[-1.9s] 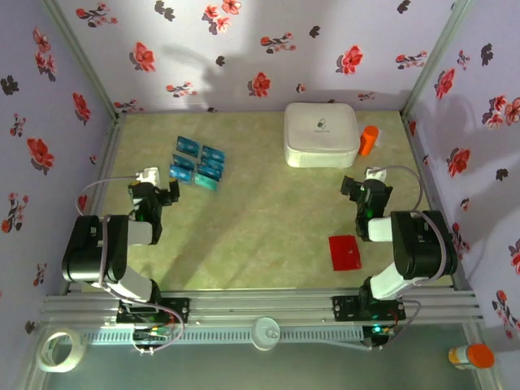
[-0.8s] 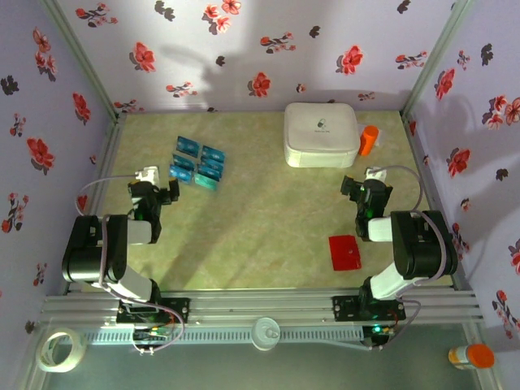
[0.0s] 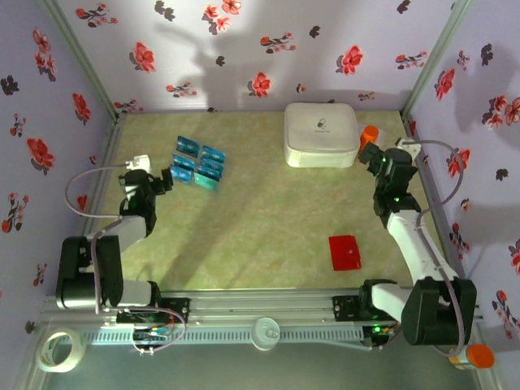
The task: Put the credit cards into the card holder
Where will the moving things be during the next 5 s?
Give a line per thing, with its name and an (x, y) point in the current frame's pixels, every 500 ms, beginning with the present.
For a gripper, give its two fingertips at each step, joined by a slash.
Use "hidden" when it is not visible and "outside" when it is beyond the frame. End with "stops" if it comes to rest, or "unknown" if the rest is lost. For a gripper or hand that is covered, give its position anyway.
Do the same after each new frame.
red card holder: (344, 253) (344, 253) (344, 252) (340, 248) (322, 229) (314, 220) (314, 219) (312, 217) (304, 205) (296, 193) (281, 178)
robot's left gripper: (132, 174)/(162, 169) (158, 170)/(187, 162) (193, 184)/(222, 182) (196, 181)/(225, 179) (199, 187)/(227, 184) (208, 189)/(236, 187) (221, 187)/(249, 186) (227, 188)/(255, 188) (232, 191)/(260, 192) (230, 190)/(258, 191) (217, 167)/(243, 162)
robot's right gripper: (374, 146)/(401, 162) (339, 201)/(359, 216) (342, 241)/(363, 260) (332, 245)/(352, 263) (308, 225)/(327, 241) (300, 208)/(319, 221) (316, 222)/(327, 232) (315, 220)/(325, 230) (313, 216)/(322, 226) (314, 218)/(314, 218) (293, 180)/(293, 180)

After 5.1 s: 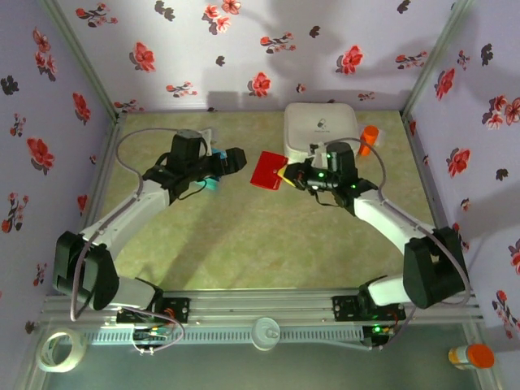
red card holder: (269, 171) (252, 174) (247, 177) (245, 175) (244, 178) (241, 183) (242, 186) (247, 184) (252, 179) (256, 168) (261, 158)
robot's left gripper: (221, 163)/(244, 157) (232, 161)/(247, 155) (238, 162)/(248, 156) (242, 161)/(246, 158) (242, 165)/(243, 164) (239, 167)/(240, 166) (240, 173)/(241, 173) (245, 171)/(246, 170) (243, 162)/(244, 162) (248, 150)/(248, 149) (252, 144)/(252, 143)
robot's right gripper: (281, 174)/(281, 174) (263, 177)/(264, 177) (258, 179)/(259, 179) (257, 178)/(257, 178) (263, 182)/(272, 189) (249, 175)/(267, 178) (248, 189)/(265, 190) (283, 199)/(298, 201) (284, 183)/(302, 189) (271, 159)/(280, 169) (274, 160)/(277, 167)

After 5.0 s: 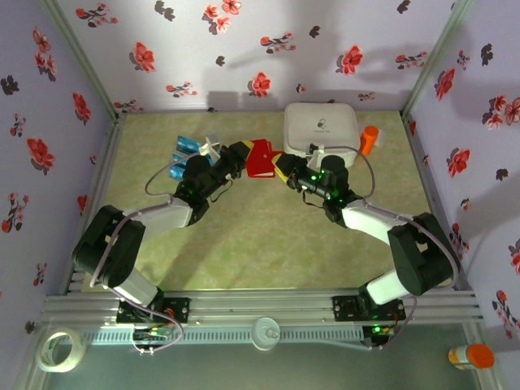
red card holder: (261, 158) (261, 158) (260, 157) (260, 156) (261, 156) (260, 156) (261, 162) (265, 176) (270, 191) (269, 204) (268, 219)
robot's left gripper: (252, 145)/(252, 144) (252, 142)/(252, 141) (252, 142)/(252, 141) (252, 142)/(252, 141) (252, 143)/(252, 142) (253, 143)/(253, 142) (250, 158)/(252, 141) (234, 159)/(255, 148) (250, 169)/(280, 174) (218, 197)/(247, 204) (220, 203)/(248, 211)
robot's right gripper: (274, 160)/(276, 166) (274, 155)/(275, 161) (275, 155)/(275, 160) (274, 155)/(274, 160) (271, 156)/(271, 160) (269, 156)/(269, 158) (269, 162)/(269, 163) (275, 184)/(276, 184) (283, 191)/(283, 191) (286, 198)/(286, 199) (284, 218)/(284, 218)

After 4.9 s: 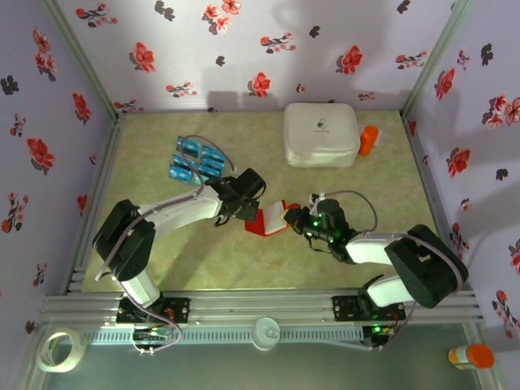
robot's left gripper: (219, 202)/(247, 209) (220, 209)/(248, 218) (221, 214)/(247, 225) (220, 214)/(246, 224) (220, 215)/(246, 224) (220, 215)/(246, 224) (219, 216)/(246, 224) (229, 210)/(257, 217) (264, 201)/(292, 201) (249, 219)/(274, 213) (246, 219)/(272, 216)
robot's right gripper: (283, 215)/(284, 215) (285, 220)/(286, 220) (283, 222)/(284, 222) (292, 205)/(299, 214) (298, 206)/(301, 208) (290, 212)/(290, 213) (294, 219)/(295, 219) (294, 219)/(295, 219) (294, 219)/(295, 220) (295, 221)/(296, 221) (294, 216)/(294, 216)

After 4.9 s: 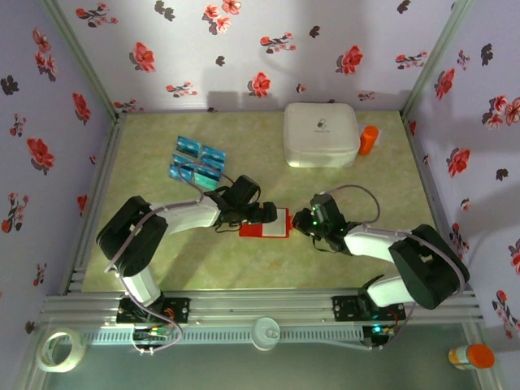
robot's left gripper: (247, 219)/(272, 215) (243, 219)/(270, 219) (242, 220)/(269, 223) (241, 220)/(268, 224) (240, 220)/(267, 225) (239, 220)/(266, 225) (238, 218)/(265, 222) (238, 219)/(264, 223) (236, 221)/(263, 226) (237, 221)/(263, 226) (237, 223)/(258, 226)
robot's right gripper: (295, 219)/(295, 220) (294, 218)/(294, 218) (294, 222)/(295, 222) (286, 209)/(286, 210) (279, 212)/(279, 212) (276, 214)/(277, 214) (277, 206)/(278, 206) (273, 212)/(274, 212) (273, 214)/(273, 214) (266, 214)/(266, 214) (265, 213)/(265, 213)

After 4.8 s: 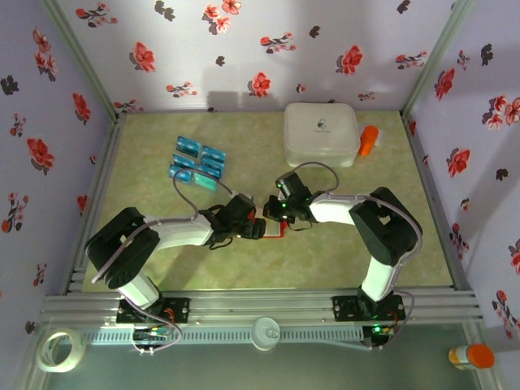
robot's left gripper: (237, 223)/(261, 227) (238, 222)/(256, 225) (238, 222)/(257, 225) (233, 221)/(257, 223) (213, 214)/(238, 211) (191, 211)/(216, 202) (161, 174)/(184, 160) (148, 170)/(166, 153) (143, 163)/(153, 149) (153, 170)/(163, 160) (158, 172)/(168, 162)
robot's right gripper: (265, 214)/(265, 214) (261, 206)/(269, 209) (259, 209)/(268, 212) (252, 208)/(261, 213) (240, 207)/(251, 212) (239, 211)/(249, 217) stops

